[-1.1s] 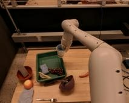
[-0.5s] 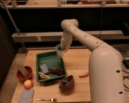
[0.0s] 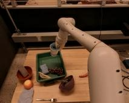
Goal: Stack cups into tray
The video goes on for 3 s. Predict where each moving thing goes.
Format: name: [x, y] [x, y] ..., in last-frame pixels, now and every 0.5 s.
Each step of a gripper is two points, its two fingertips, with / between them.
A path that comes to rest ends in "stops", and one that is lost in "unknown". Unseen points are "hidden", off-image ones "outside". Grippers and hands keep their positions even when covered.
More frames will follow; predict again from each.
white and blue paper cups: [54, 49] [50, 49] [47, 50] [48, 55] [49, 57] [50, 57] [50, 57]
robot's right gripper: [58, 50]/[57, 50] [50, 48]/[49, 48] [51, 51]/[50, 51] [52, 55]/[50, 55] [56, 56]/[47, 57] [58, 56]/[46, 56] [58, 56]/[46, 55]

